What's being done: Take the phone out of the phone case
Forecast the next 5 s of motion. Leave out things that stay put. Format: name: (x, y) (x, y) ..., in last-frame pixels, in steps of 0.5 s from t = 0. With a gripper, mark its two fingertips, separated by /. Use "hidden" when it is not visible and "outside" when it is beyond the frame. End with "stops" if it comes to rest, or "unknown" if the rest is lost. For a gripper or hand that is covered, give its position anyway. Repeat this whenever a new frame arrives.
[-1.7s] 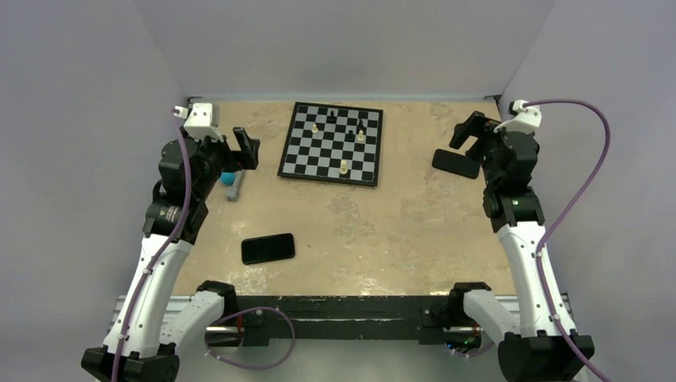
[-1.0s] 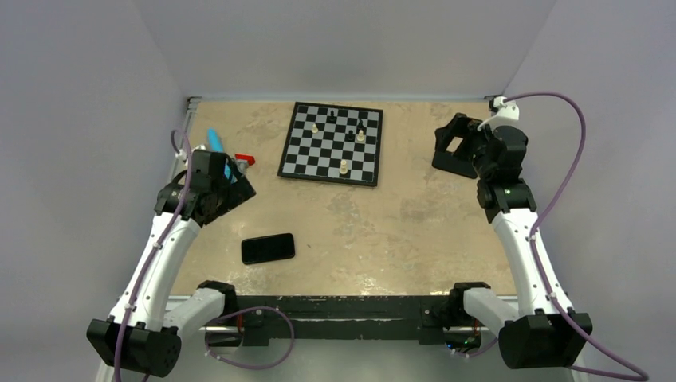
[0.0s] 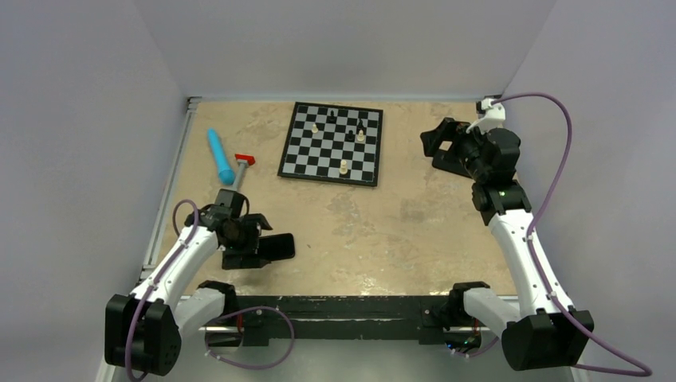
black smartphone: (267, 249) (267, 249) (267, 249) (269, 247) (268, 242) (263, 231) (279, 193) (285, 182) (293, 183) (307, 175) (312, 167)
black phone case: (267, 249) (267, 249) (267, 249) (269, 247) (268, 242) (263, 231) (279, 193) (285, 182) (293, 183) (307, 175) (312, 167)
robot's left gripper: (269, 262)/(270, 231) (266, 264)/(266, 234) (261, 265)/(260, 237) (263, 261)/(266, 235) (265, 258)/(267, 238) (248, 242)/(259, 221) (269, 179)/(288, 169) (277, 182)/(295, 173) (267, 174)/(290, 164) (277, 160)/(292, 155) (294, 158)/(300, 155)
robot's right gripper: (423, 134)/(453, 135) (423, 134)/(452, 136) (422, 134)/(451, 135) (421, 134)/(449, 136) (418, 135)/(447, 136) (371, 159)/(397, 154) (302, 214)/(317, 201) (288, 202)/(300, 195) (289, 194)/(290, 193) (315, 188)/(316, 188) (314, 177)/(315, 177)

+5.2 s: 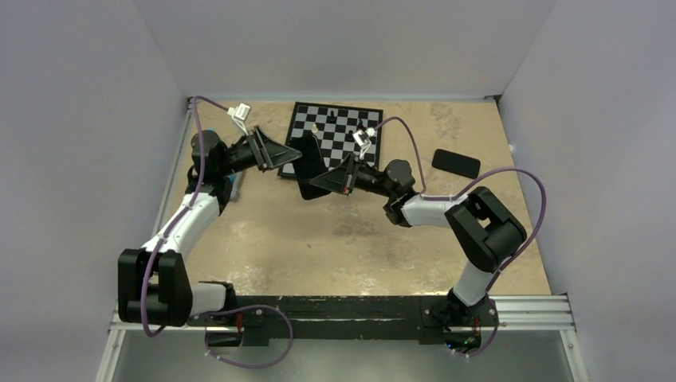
black smartphone: (309, 168) (299, 172) (300, 174) (298, 167) (295, 172) (294, 171) (293, 169) (293, 173) (289, 175) (290, 179) (288, 173)
black phone case: (309, 168) (299, 172) (300, 174) (298, 167) (295, 172) (294, 171) (293, 169) (293, 173) (289, 175) (290, 179) (288, 173)
robot's right gripper: (310, 181)/(310, 181) (300, 186)/(300, 186) (296, 187)/(299, 183) (310, 194)/(312, 189) (310, 200)/(310, 198) (309, 201)/(308, 198) (308, 200)/(307, 197) (307, 201)/(307, 200) (295, 207)/(295, 207) (300, 190)/(300, 188) (303, 209)/(305, 197)

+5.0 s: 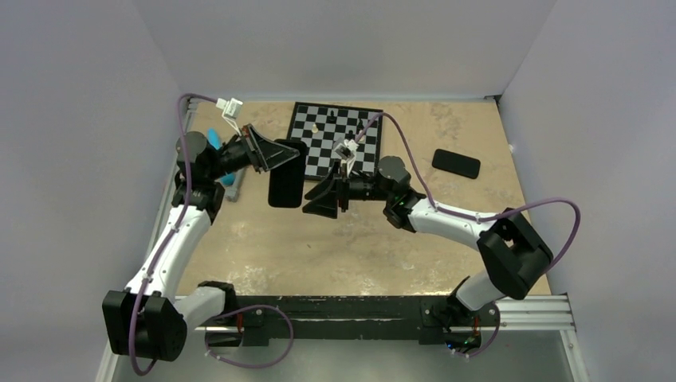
black smartphone: (287, 173) (287, 174) (286, 175) (285, 180) (284, 190) (284, 193) (282, 182) (269, 166) (263, 162) stops
black phone case: (287, 173) (287, 174) (286, 175) (285, 180) (284, 190) (284, 193) (282, 182) (269, 166) (263, 162) stops
robot's left gripper: (297, 150)/(298, 151) (297, 153)/(297, 153) (296, 151)/(296, 152) (296, 156)/(296, 156) (296, 167)/(296, 166) (297, 172)/(297, 170) (290, 159)/(289, 158) (261, 140)/(259, 139) (252, 138)/(251, 137) stops
robot's right gripper: (303, 209)/(304, 197) (299, 208)/(298, 199) (294, 206)/(293, 203) (291, 212)/(291, 209) (291, 224)/(292, 220) (292, 208)/(292, 208) (298, 229)/(305, 215) (280, 211)/(289, 196) (266, 193)/(276, 180) (263, 195)/(269, 186) (261, 194)/(262, 192)

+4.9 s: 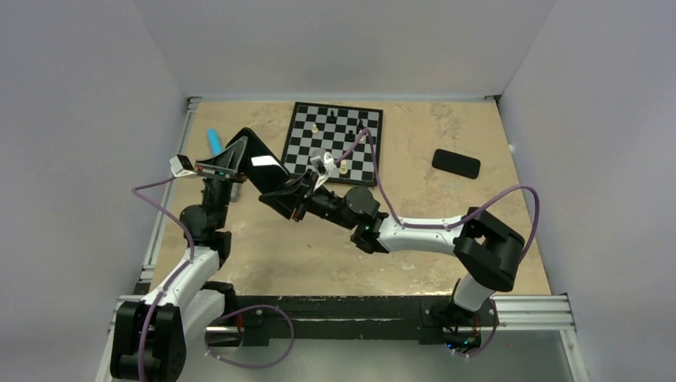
black smartphone: (259, 161) (267, 166) (276, 170) (282, 171) (278, 171) (273, 171) (272, 171) (272, 172) (271, 172) (270, 177) (271, 183)
black phone case: (259, 161) (267, 166) (276, 170) (282, 171) (278, 171) (273, 171) (272, 171) (272, 172) (271, 172) (270, 177) (271, 183)
robot's left gripper: (248, 138)/(246, 137) (248, 143)/(246, 141) (265, 149)/(264, 147) (295, 148)/(295, 148) (292, 151)/(292, 151) (284, 147)/(284, 147) (283, 147)/(283, 147) (283, 147)/(282, 147) (284, 148)/(283, 148) (282, 152)/(281, 152) (283, 157)/(282, 157)
robot's right gripper: (262, 194)/(264, 190) (259, 197)/(261, 193) (274, 205)/(283, 187) (305, 217)/(312, 202) (293, 212)/(297, 199) (282, 209)/(285, 200) (281, 210)/(283, 201) (278, 206)/(279, 200) (278, 207)/(278, 203) (280, 212)/(280, 207) (282, 212)/(282, 207)

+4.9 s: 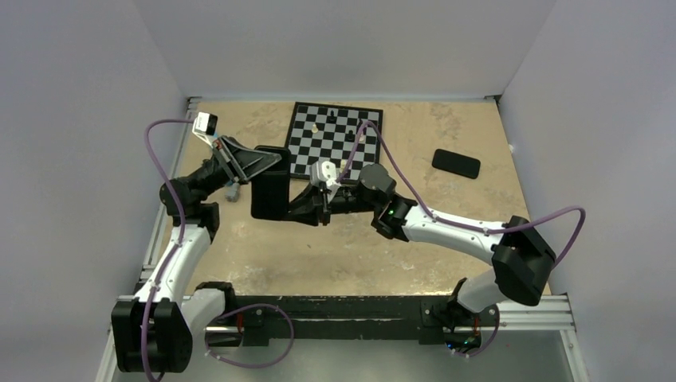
black smartphone: (270, 183) (275, 188) (272, 203) (270, 206) (270, 205) (270, 205) (270, 205) (273, 206) (275, 208) (285, 204) (298, 197)
black phone case: (270, 183) (275, 188) (272, 203) (270, 206) (270, 205) (270, 205) (270, 205) (273, 206) (275, 208) (285, 204) (298, 197)
robot's left gripper: (282, 156)/(281, 156) (282, 156)/(281, 156) (275, 175)/(275, 175) (269, 177)/(270, 176) (270, 175)/(271, 174) (270, 176)/(270, 175) (270, 176)/(270, 176) (270, 177)/(271, 176) (275, 177)/(276, 176) (286, 194)/(288, 195) (284, 205)/(291, 217)
robot's right gripper: (282, 213)/(282, 207) (289, 210)/(292, 202) (306, 220)/(312, 207) (296, 215)/(296, 211) (289, 224)/(288, 219) (291, 223)/(293, 218) (289, 226)/(293, 220) (288, 224)/(291, 219) (284, 227)/(285, 223) (292, 222)/(292, 222) (304, 216)/(304, 216)

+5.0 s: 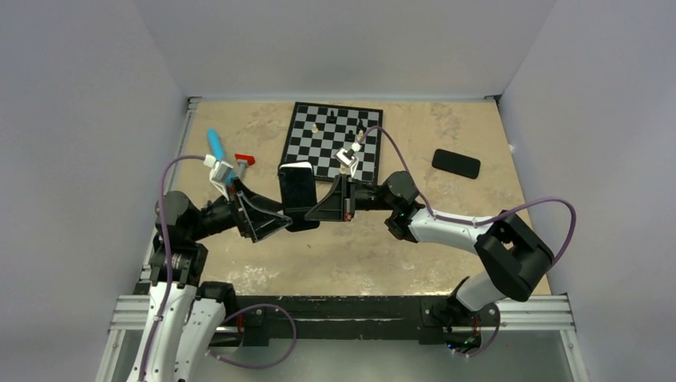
black smartphone: (299, 196) (300, 195) (301, 195) (299, 197) (311, 194) (323, 192) (334, 189) (331, 192) (329, 200) (326, 219) (321, 251)
black phone case: (299, 196) (300, 195) (301, 195) (299, 197) (284, 203) (269, 210) (249, 218) (218, 229) stops
robot's left gripper: (284, 205)/(291, 218) (285, 218)/(288, 224) (286, 221)/(288, 224) (287, 215)/(290, 218) (287, 212)/(288, 213) (282, 223)/(282, 222) (252, 232)/(252, 231) (223, 236)/(222, 235) (224, 232)/(223, 226) (223, 247)/(221, 219) (198, 199)/(222, 177)
robot's right gripper: (305, 216)/(305, 216) (307, 215)/(306, 215) (307, 216)/(307, 216) (305, 219)/(305, 219) (302, 220)/(302, 220) (328, 206)/(328, 206) (336, 208)/(336, 208) (334, 208)/(334, 208) (332, 218)/(333, 218) (339, 218)/(340, 218) (339, 274)/(339, 273)

